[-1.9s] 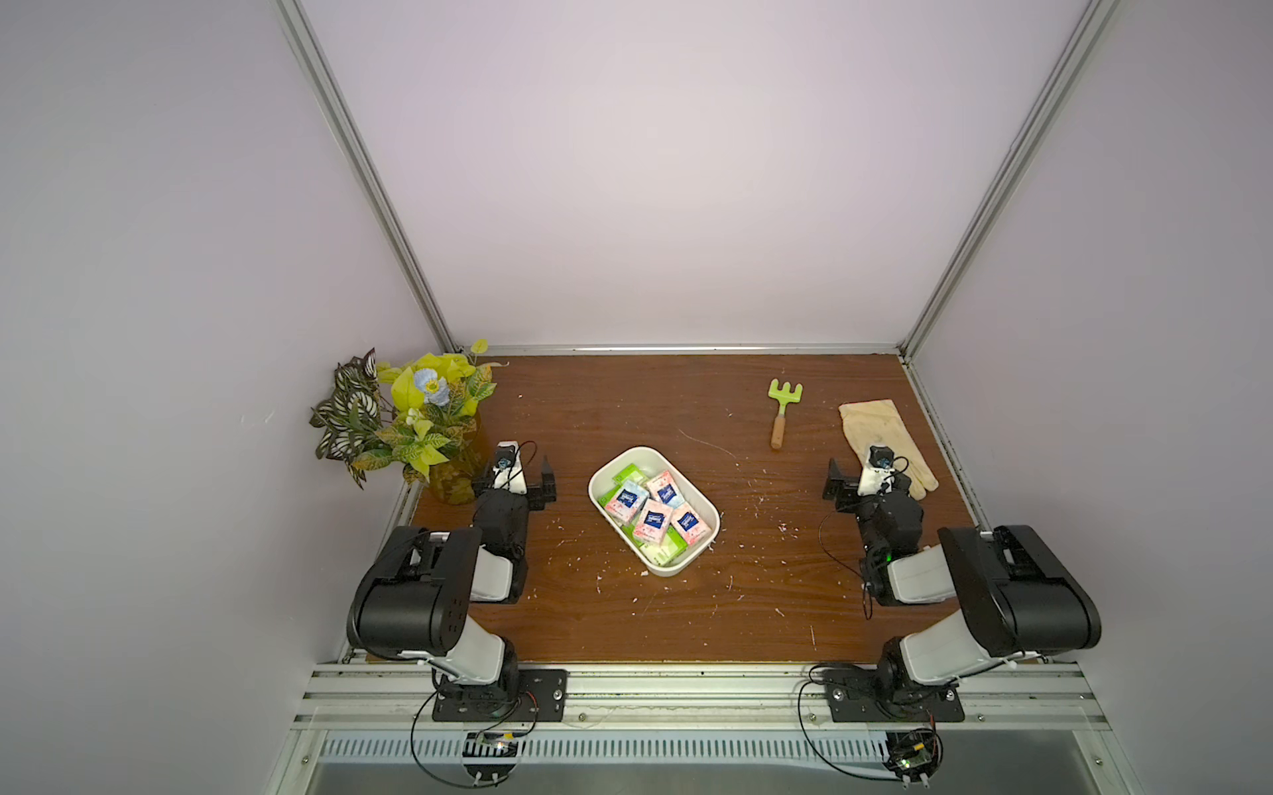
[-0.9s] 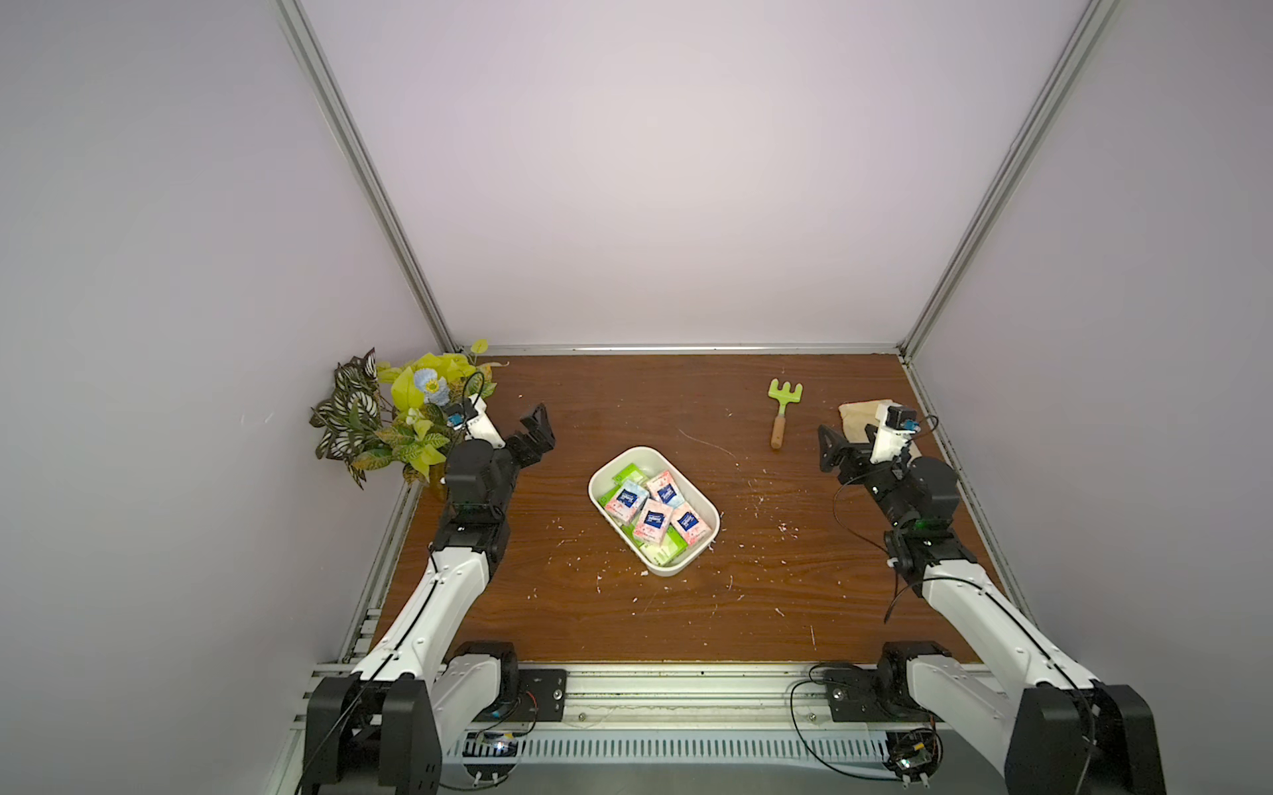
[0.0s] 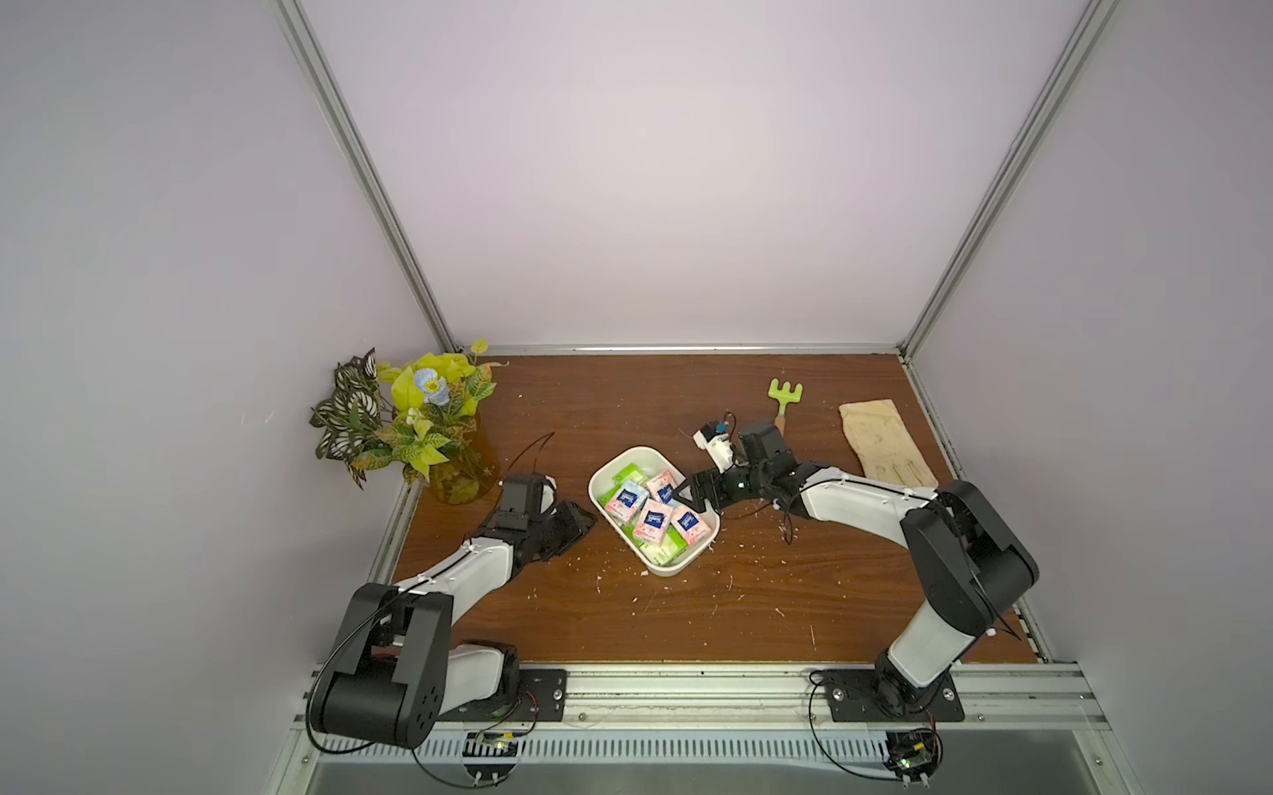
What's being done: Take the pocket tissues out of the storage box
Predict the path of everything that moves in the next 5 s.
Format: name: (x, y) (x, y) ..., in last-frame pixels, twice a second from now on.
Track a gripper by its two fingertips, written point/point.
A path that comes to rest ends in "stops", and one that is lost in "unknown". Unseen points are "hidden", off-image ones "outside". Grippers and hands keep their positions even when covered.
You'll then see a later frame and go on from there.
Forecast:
white storage box: (652, 511) (654, 500) (655, 490) (656, 479) stops
pink tissue pack: (652, 521) (650, 509) (647, 498) (644, 487) (644, 487) (644, 487) (644, 487) (644, 488) (645, 490) (646, 488) (659, 470)
pink tissue pack: (625, 501) (629, 487) (634, 473) (639, 459) stops
green tissue pack: (634, 481) (642, 471) (650, 461) (658, 451) (658, 451) hidden hidden hidden hidden hidden hidden
robot's left gripper: (586, 529)/(597, 519) (600, 513)/(609, 504) (605, 477)/(615, 468) (581, 478)/(595, 466) (589, 486)/(601, 475) (587, 494)/(600, 482) stops
robot's right gripper: (675, 493)/(702, 485) (667, 496)/(692, 490) (664, 482)/(692, 478) (670, 447)/(702, 430) (644, 480)/(653, 442) (643, 492)/(635, 454) (644, 499)/(636, 463) (645, 505)/(637, 470) (647, 502)/(642, 477) (648, 503)/(644, 478) (644, 480)/(644, 460)

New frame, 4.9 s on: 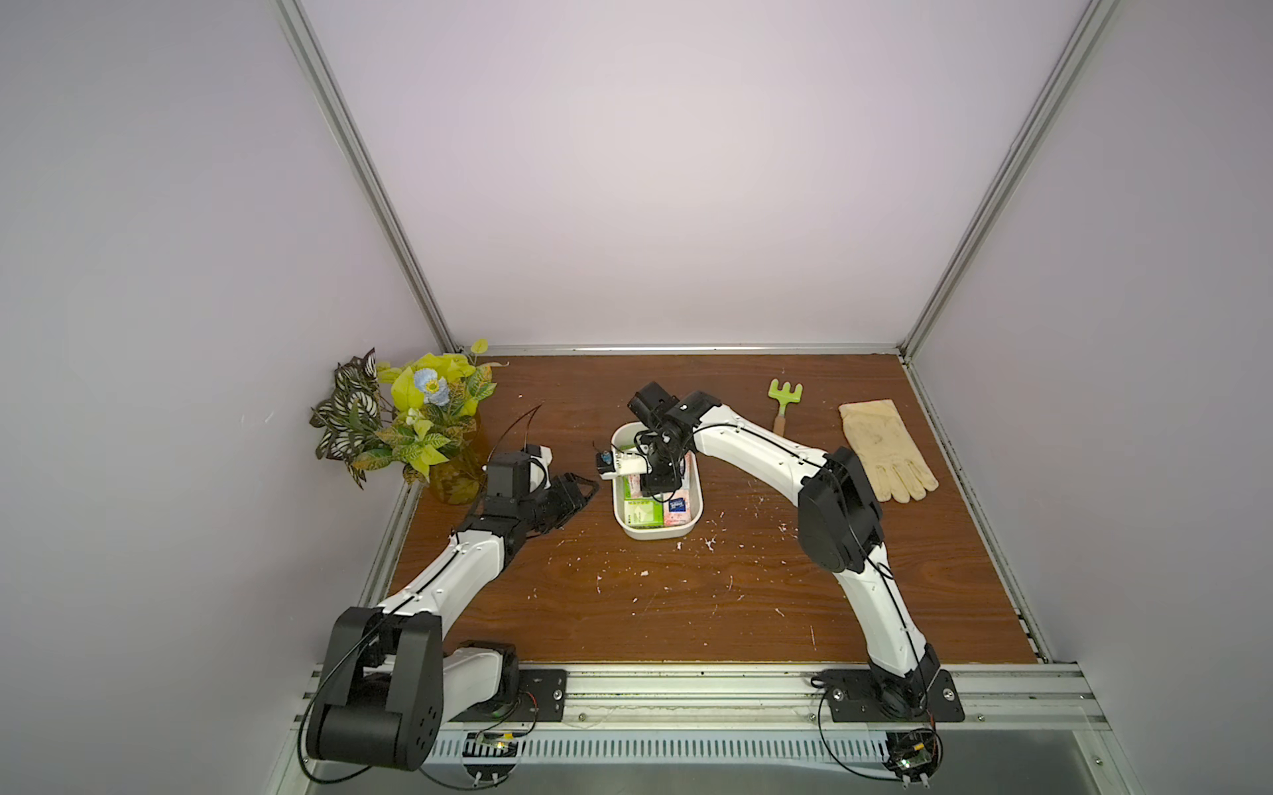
pink tissue pack: (646, 481) (708, 425) (738, 467) (734, 473) (731, 480) stops
robot's right gripper: (645, 491)/(643, 472) (702, 441)/(708, 423) (736, 477)/(741, 458) (724, 484)/(726, 463) (723, 498)/(724, 475) (722, 496)/(724, 464) (688, 450)/(691, 410) (639, 468)/(635, 428) (641, 479)/(636, 444) (640, 473)/(638, 452) (646, 459)/(644, 439)

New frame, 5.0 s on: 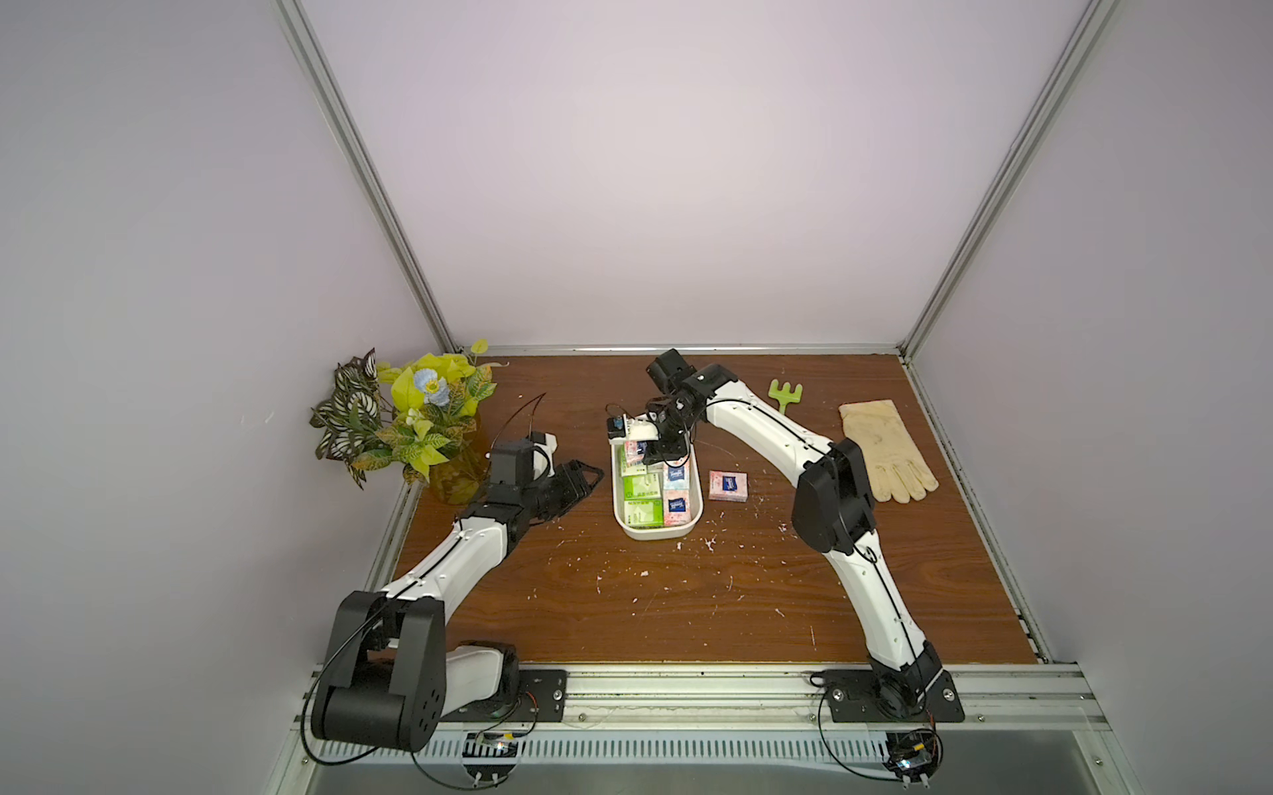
pink tissue pack: (644, 449) (712, 449) (740, 491) (734, 513) (731, 526) stops
robot's left gripper: (589, 487)/(604, 474) (590, 489)/(605, 476) (594, 488)/(608, 475) (595, 484)/(609, 471) (594, 484)/(609, 471) (593, 485)/(608, 472) (599, 478)/(613, 466) (611, 474)/(624, 463) (614, 489)/(624, 481) (613, 499)/(622, 491) (620, 500)/(628, 493)
robot's right gripper: (646, 459)/(644, 439) (712, 461)/(712, 439) (738, 496)/(742, 472) (735, 529)/(738, 504) (728, 533)/(730, 507) (728, 548)/(731, 515) (721, 507)/(730, 465) (672, 456)/(694, 421) (639, 478)/(658, 446) (636, 468)/(657, 443) (641, 469)/(675, 458)

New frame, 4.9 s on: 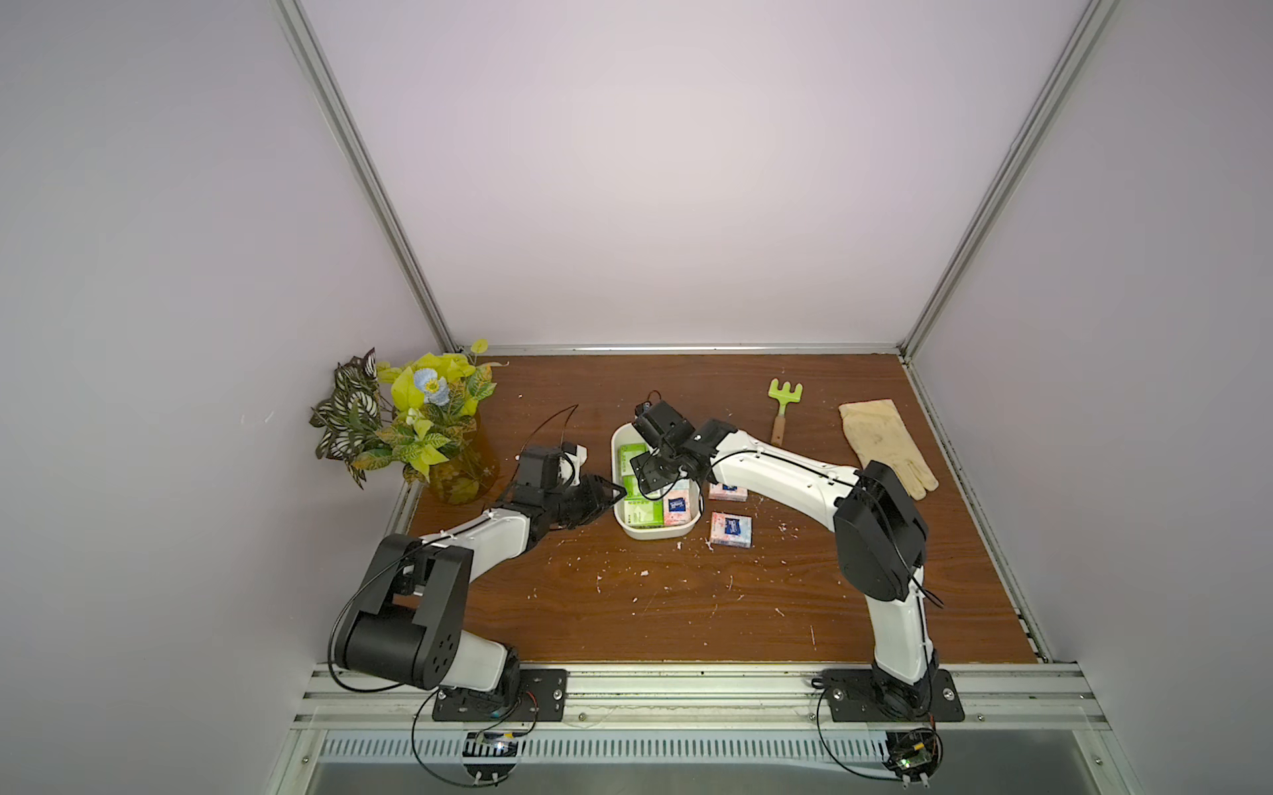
pink tissue pack: (674, 473) (674, 473) (676, 475) (677, 475) (678, 475) (678, 475) (681, 469) (690, 452) (730, 415) (738, 415) (728, 425)
robot's right gripper: (641, 472)/(674, 458) (646, 467)/(681, 462) (651, 475)/(687, 473) (656, 467)/(693, 470) (658, 465)/(693, 470) (656, 469)/(688, 472) (674, 466)/(687, 467) (675, 448)/(683, 448) (725, 412)/(734, 410) (739, 418)/(743, 411) (726, 433)/(729, 426)

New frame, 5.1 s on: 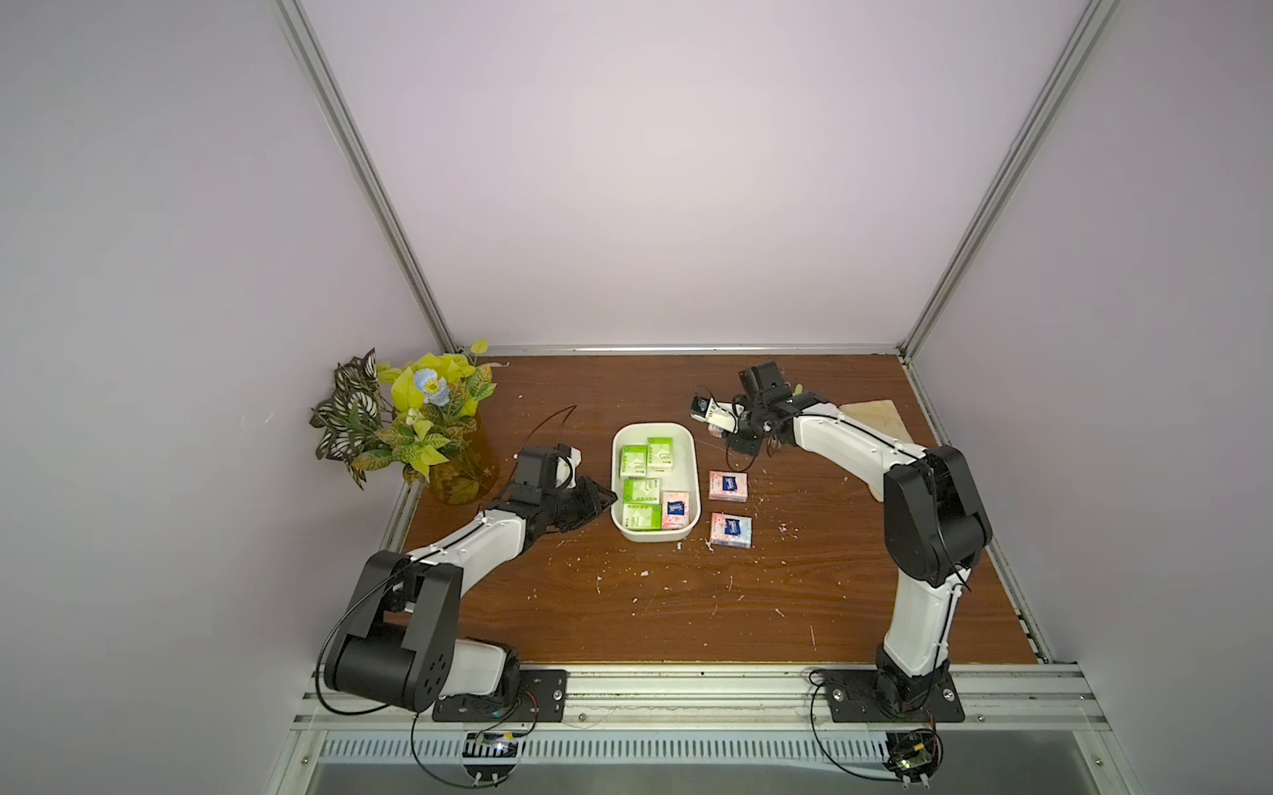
robot's right gripper: (725, 433)/(728, 426) (724, 438)/(726, 430) (724, 437)/(727, 426) (723, 453)/(728, 430) (716, 429)/(730, 395) (681, 391)/(709, 379) (637, 428)/(667, 421) (647, 442)/(672, 438) stops

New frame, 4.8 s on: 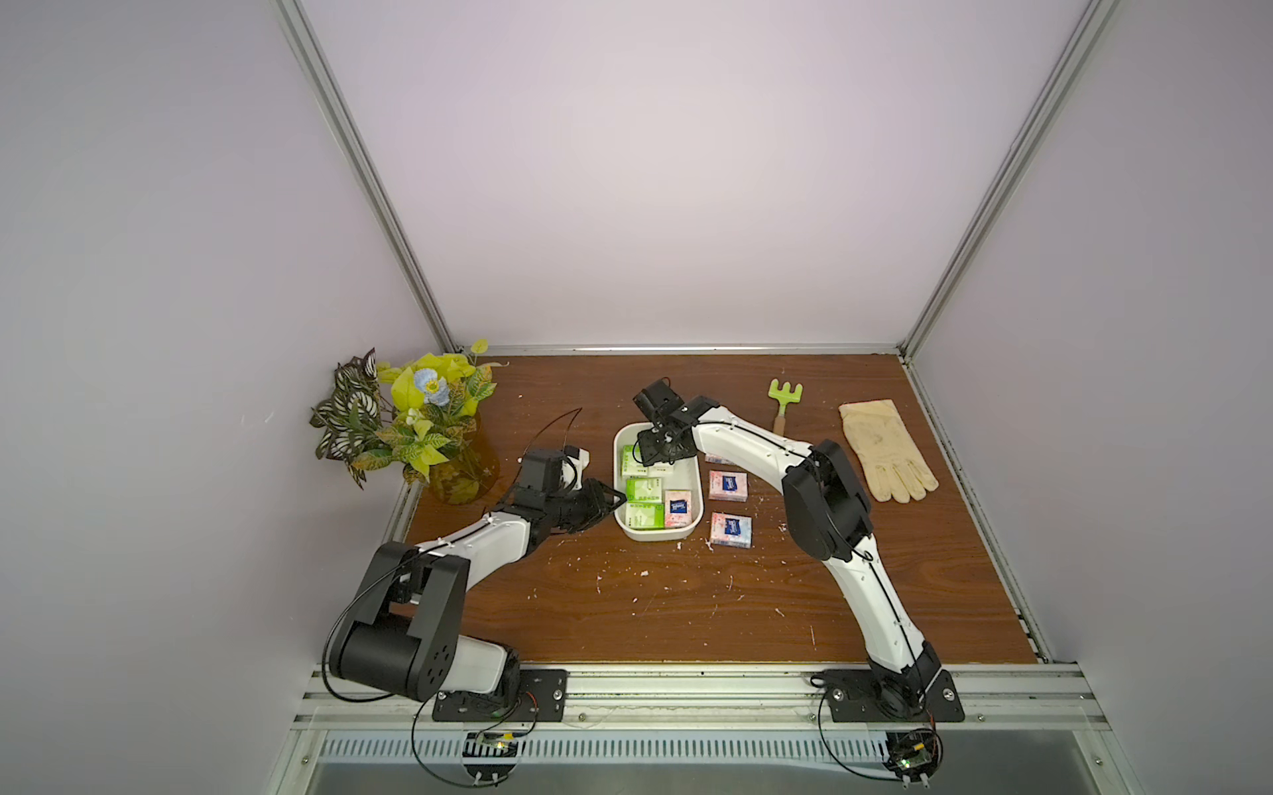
green tissue pack: (662, 453) (663, 454) (665, 455) (666, 452) (671, 433) (692, 400) (749, 434) (765, 477) (771, 503) (778, 515) (786, 528)
robot's left gripper: (621, 503)/(627, 498) (621, 503)/(627, 499) (620, 505)/(626, 500) (620, 505)/(626, 501) (617, 507)/(626, 500) (602, 495)/(618, 483) (592, 486)/(611, 472) stops
robot's right gripper: (648, 453)/(673, 448) (652, 454)/(680, 448) (652, 458)/(680, 452) (654, 460)/(678, 455) (650, 434)/(675, 430) (683, 398)/(710, 395) (744, 438)/(771, 437) (751, 491)/(778, 485) (754, 534)/(781, 528) (766, 542)/(795, 541) (777, 536)/(807, 537)

